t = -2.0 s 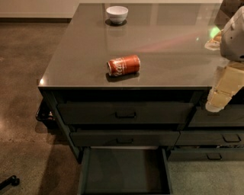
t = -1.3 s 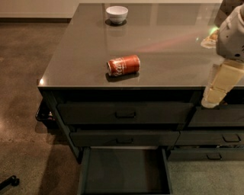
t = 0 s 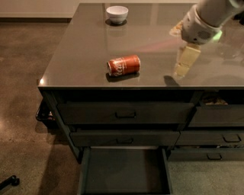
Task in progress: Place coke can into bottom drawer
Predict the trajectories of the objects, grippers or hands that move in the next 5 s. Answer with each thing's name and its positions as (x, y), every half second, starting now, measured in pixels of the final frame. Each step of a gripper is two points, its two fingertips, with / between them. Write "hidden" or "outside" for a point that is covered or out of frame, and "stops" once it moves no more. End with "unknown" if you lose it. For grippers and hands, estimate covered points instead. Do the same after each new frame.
red coke can: (124, 66) (124, 66) (124, 66) (124, 66) (124, 66) (124, 66) (124, 66) (123, 65) (121, 64) (120, 62) (120, 62)
robot gripper: (177, 77)/(170, 33) (164, 69)/(154, 30) (149, 66)/(140, 30) (147, 67)/(138, 32) (143, 71)/(133, 37) (139, 72)/(129, 38) (135, 73)/(125, 39) (133, 73)/(125, 43) (131, 71)/(124, 47) (128, 69)/(124, 51) (128, 69)/(124, 52)

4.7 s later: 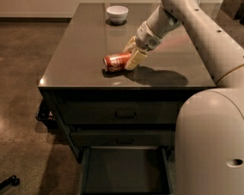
red coke can: (119, 62) (120, 63) (120, 70) (120, 80) (121, 90) (123, 101) (124, 112) (129, 129) (130, 134) (130, 142) (127, 157)
robot gripper: (127, 68)/(124, 52) (128, 69)/(124, 52) (128, 77)/(125, 59) (127, 88)/(126, 69) (128, 100)/(128, 79) (130, 112)/(131, 90) (131, 124)/(134, 101) (134, 141)/(137, 118) (135, 145)/(138, 124) (135, 153)/(137, 132) (131, 168)/(134, 147)

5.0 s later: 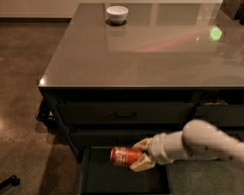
red coke can: (127, 157) (122, 165) (117, 174) (118, 174) (119, 174) (121, 174) (120, 176) (127, 172) (134, 173) (132, 176) (133, 176)
robot gripper: (131, 168)/(134, 147) (126, 176)/(128, 156) (120, 184)/(123, 166) (121, 184)/(124, 166) (122, 184)/(125, 166) (122, 182)/(126, 167) (120, 184)/(126, 170) (128, 180)/(133, 167) (136, 181)/(140, 168) (135, 183)/(138, 170) (135, 184)/(139, 170)

